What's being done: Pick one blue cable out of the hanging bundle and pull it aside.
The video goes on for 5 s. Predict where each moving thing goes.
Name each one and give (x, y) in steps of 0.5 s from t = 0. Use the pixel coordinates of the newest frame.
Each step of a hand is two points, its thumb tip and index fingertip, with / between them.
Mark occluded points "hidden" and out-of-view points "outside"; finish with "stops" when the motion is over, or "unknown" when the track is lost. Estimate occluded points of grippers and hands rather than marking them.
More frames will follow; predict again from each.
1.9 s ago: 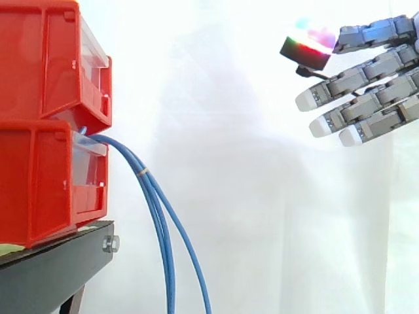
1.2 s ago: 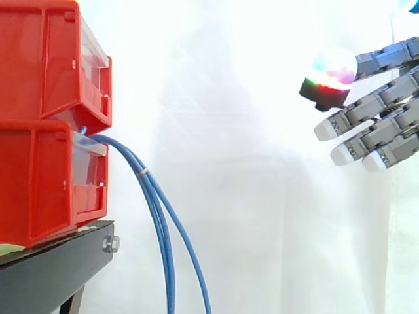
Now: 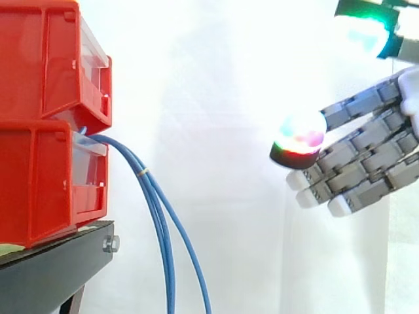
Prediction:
blue cable with yellow tape: (156, 206) (156, 206) (156, 206) (156, 206) (161, 203) (166, 200) (181, 195) (192, 181) (200, 173) (207, 166) (212, 159)
plain blue cable: (172, 211) (172, 211) (172, 211) (172, 211) (174, 208) (177, 205) (187, 198) (197, 184) (202, 176) (206, 167) (207, 158)
plain blue cable: (153, 208) (153, 208) (153, 208) (153, 208) (157, 205) (161, 203) (177, 198) (190, 183) (198, 176) (206, 168) (213, 160)
five-fingered robot hand: (354, 34)/(298, 134) (308, 99)/(251, 188) (262, 187)/(198, 266) (240, 213)/(160, 290) (232, 187)/(148, 263) (224, 161)/(136, 237) (219, 157)/(152, 222) (196, 131)/(153, 187) (194, 124)/(158, 173) (192, 117)/(162, 159) (193, 109)/(165, 142)

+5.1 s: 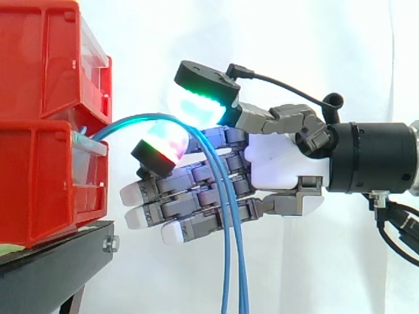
blue cable with yellow tape: (213, 157) (219, 160) (215, 162) (227, 152) (238, 142) (240, 143) (240, 144) (241, 142) (243, 138) (247, 131) (247, 127)
plain blue cable: (207, 156) (216, 158) (213, 160) (221, 154) (229, 148) (184, 177) (115, 215) stops
plain blue cable: (215, 158) (221, 162) (216, 164) (228, 153) (241, 143) (239, 144) (237, 145) (230, 153) (213, 174) (178, 190) (162, 197)
five-fingered robot hand: (194, 107)/(166, 139) (194, 97)/(169, 144) (189, 116)/(169, 148) (208, 118)/(183, 145) (228, 119)/(197, 143) (224, 107)/(200, 141) (221, 109)/(203, 142) (225, 111)/(206, 140) (233, 116)/(210, 136) (241, 115)/(212, 132) (233, 97)/(212, 132)

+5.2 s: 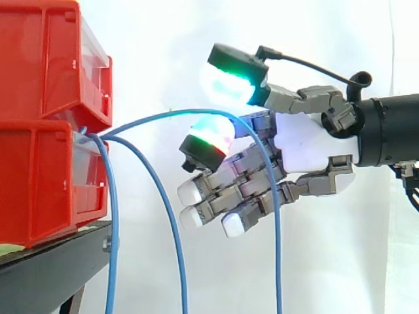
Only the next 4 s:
blue cable with yellow tape: (246, 127) (248, 131) (246, 127) (239, 154) (233, 190) (229, 215) (229, 200) stops
five-fingered robot hand: (225, 86)/(212, 132) (223, 101)/(215, 134) (225, 97)/(216, 132) (238, 133)/(228, 169) (253, 181)/(243, 216) (263, 212)/(250, 246) (255, 192)/(241, 226) stops

